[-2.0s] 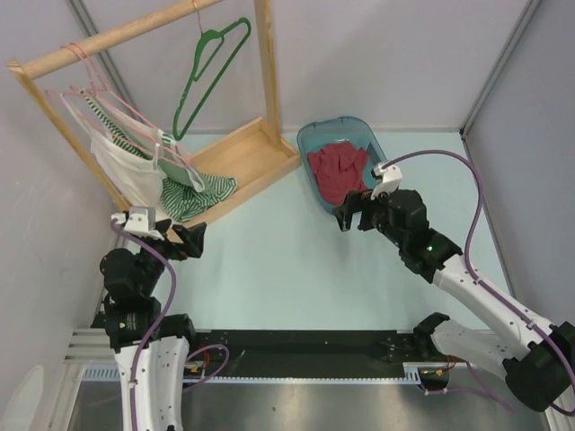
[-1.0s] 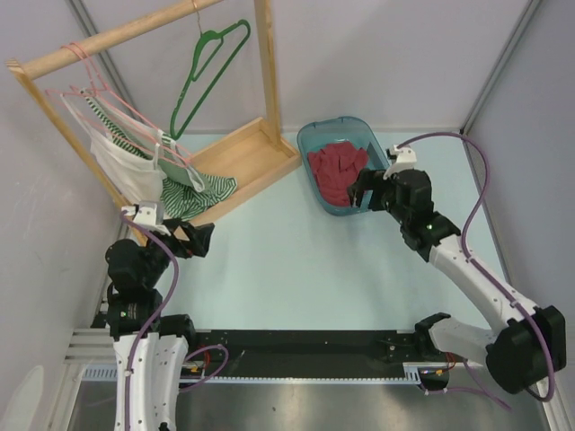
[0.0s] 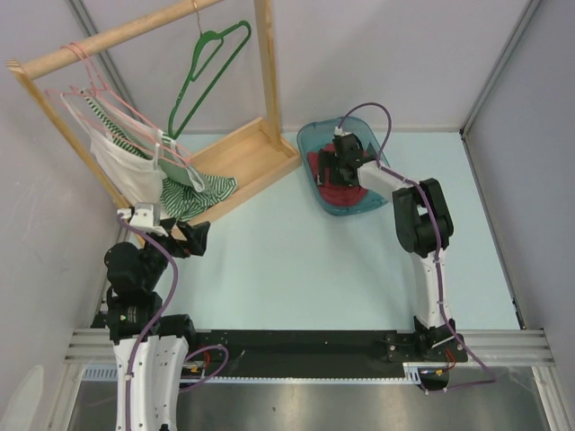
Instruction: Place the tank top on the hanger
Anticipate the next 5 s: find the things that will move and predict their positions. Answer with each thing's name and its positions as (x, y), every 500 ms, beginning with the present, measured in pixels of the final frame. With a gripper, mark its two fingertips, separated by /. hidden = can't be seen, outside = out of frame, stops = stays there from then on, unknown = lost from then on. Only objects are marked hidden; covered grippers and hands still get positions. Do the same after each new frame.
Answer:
red tank top: (339, 171) (333, 168) (299, 168) (267, 251) (265, 268) (265, 267) (259, 250) (251, 206) (273, 245) stops
robot's left gripper: (177, 218)/(208, 221) (176, 218)/(207, 221) (174, 218)/(206, 222) (175, 219)/(207, 223) (179, 219)/(211, 224) (183, 219)/(215, 226) (183, 219)/(215, 226) (181, 220)/(213, 226) (181, 220)/(213, 226) (183, 220)/(214, 226) (174, 182)/(208, 195)
robot's right gripper: (322, 181)/(347, 182) (336, 173)/(336, 173) (280, 143)/(280, 143) (282, 209)/(305, 199) (302, 256)/(326, 247) (312, 268)/(336, 261) (283, 188)/(283, 188) (250, 167)/(250, 167) (324, 265)/(324, 265) (314, 255)/(341, 245) (318, 244)/(345, 234)

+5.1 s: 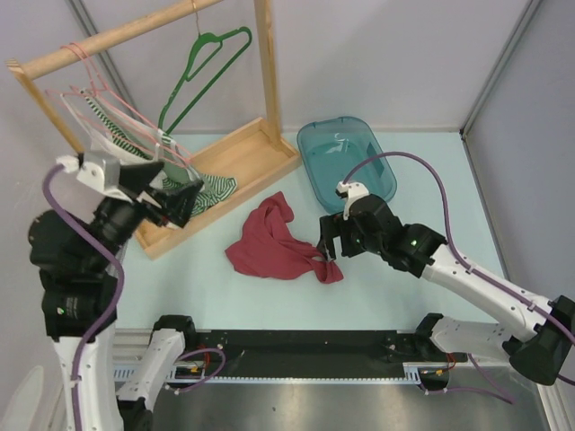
green hanger: (203, 75) (207, 74) (204, 75) (204, 75) (201, 59) (237, 114) (291, 186) (312, 241) (320, 262) (332, 263) (365, 239)
robot's left gripper: (166, 160)/(202, 176) (175, 57)/(212, 64) (180, 75)/(212, 80) (195, 91)/(197, 91) (191, 79)/(191, 79) (207, 116)/(207, 116) (255, 187)/(255, 187) (279, 248)/(279, 248) (280, 264)/(280, 264) (283, 235)/(287, 266) (257, 208)/(282, 223)
robot's right gripper: (319, 247)/(346, 237) (321, 258)/(347, 250) (317, 259)/(342, 250) (317, 261)/(342, 253) (318, 263)/(343, 255) (318, 264)/(344, 256) (325, 240)/(347, 217) (333, 245)/(349, 208) (327, 254)/(336, 229) (332, 252)/(332, 252) (377, 209)/(377, 209)

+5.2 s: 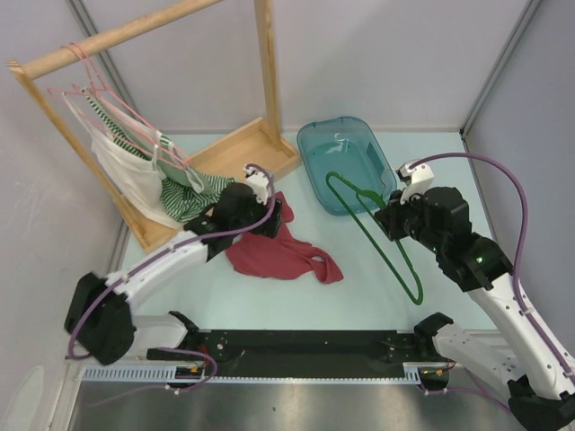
green hanger: (376, 230) (378, 236) (378, 238) (376, 241) (351, 253) (328, 262) (325, 261) (321, 261) (316, 260) (312, 259) (311, 259)
robot's left gripper: (256, 213)/(280, 222) (250, 196)/(269, 199) (257, 205)/(270, 207) (263, 210)/(263, 210) (253, 195)/(253, 195) (246, 208)/(246, 208) (245, 218)/(245, 218) (246, 221)/(246, 221) (256, 223)/(256, 223) (282, 220)/(282, 220) (257, 217)/(281, 234)
robot's right gripper: (378, 213)/(378, 212) (381, 219)/(382, 219) (381, 222)/(381, 222) (380, 223)/(381, 223) (362, 231)/(362, 231) (325, 250)/(325, 250) (326, 245)/(326, 245) (321, 245)/(321, 245) (316, 248)/(316, 248) (314, 250)/(314, 250) (317, 247)/(318, 247)

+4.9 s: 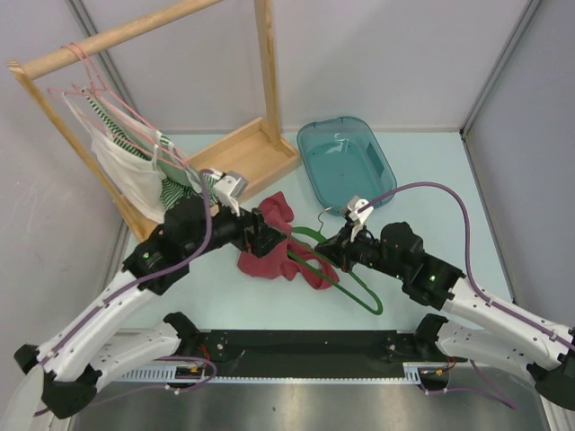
red tank top: (280, 246) (282, 244) (282, 250) (282, 258) (282, 261) (276, 257) (274, 254) (274, 254) (274, 254) (280, 252) (292, 247)
green hanger: (311, 259) (313, 260) (316, 273) (311, 276) (300, 264) (277, 234) (271, 230) (271, 230) (272, 230) (279, 233) (290, 239)
robot's left gripper: (262, 219)/(286, 234) (256, 220)/(272, 252) (280, 245)/(286, 275) (286, 275)/(286, 277) (279, 263)/(279, 264) (258, 237)/(258, 238) (256, 236)/(256, 236) (256, 236)/(256, 236) (255, 235)/(256, 236) (260, 240)/(261, 241) (267, 248)/(268, 249)
robot's right gripper: (317, 246)/(317, 246) (318, 249)/(318, 249) (318, 263)/(318, 263) (315, 266)/(315, 266) (320, 245)/(332, 221) (331, 243)/(349, 235) (322, 285)/(335, 280) (319, 292)/(329, 288) (325, 301)/(325, 301) (342, 266)/(342, 266) (374, 238)/(374, 238)

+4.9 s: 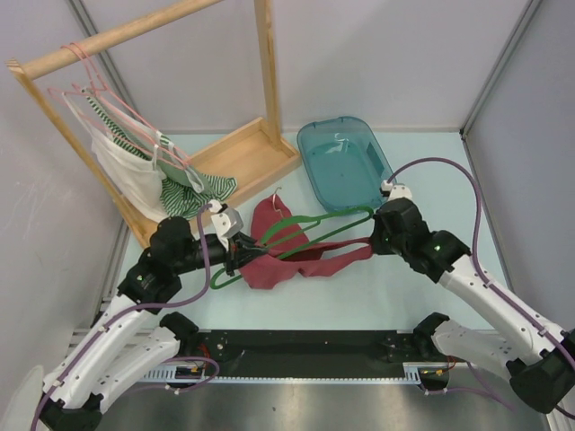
red tank top: (291, 247) (296, 244) (301, 241) (300, 241) (296, 245) (294, 248) (296, 253) (302, 257) (304, 270) stops
green hanger: (290, 239) (292, 241) (293, 242) (295, 243) (295, 243) (293, 242) (299, 242) (307, 274) (308, 292) (308, 293) (308, 288)
robot's left gripper: (267, 247)/(267, 248) (269, 250)/(269, 251) (270, 251)/(271, 252) (272, 252)/(272, 253) (272, 253)/(273, 254) (272, 250)/(272, 250) (281, 247)/(282, 247) (284, 276)/(285, 277) (283, 292)/(283, 293) stops
robot's right gripper: (372, 239)/(372, 239) (379, 219)/(379, 219) (385, 213)/(385, 213) (378, 201)/(378, 201) (332, 212)/(332, 212) (321, 212)/(353, 202) (302, 227)/(328, 214) (335, 223)/(352, 192) (325, 253)/(323, 222) (311, 266)/(308, 243) (308, 244)/(308, 244)

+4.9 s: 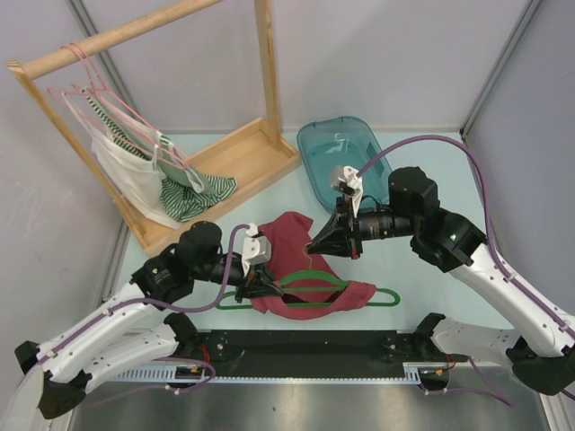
red tank top: (304, 269) (303, 269) (298, 258) (304, 242) (305, 241) (306, 240) (306, 235) (301, 232) (298, 231) stops
green hanger: (308, 291) (306, 276) (292, 238) (298, 224) (302, 225) (305, 224) (311, 217) (309, 216) stops
robot's left gripper: (283, 291)/(283, 292) (284, 280)/(285, 282) (278, 240)/(279, 241) (283, 233)/(284, 234) (289, 236)/(290, 236) (292, 236)/(293, 236) (275, 230)/(296, 242) (282, 258)/(295, 268) (289, 280)/(295, 286) (292, 283)/(293, 286) (294, 286)/(294, 286)
robot's right gripper: (307, 247)/(307, 247) (307, 244)/(318, 219) (329, 207)/(350, 197) (294, 209)/(310, 206) (283, 212)/(300, 209) (282, 212)/(288, 212) (286, 210)/(289, 210) (285, 209)/(287, 210) (285, 206)/(286, 207) (281, 211)/(282, 211) (279, 213)/(282, 213)

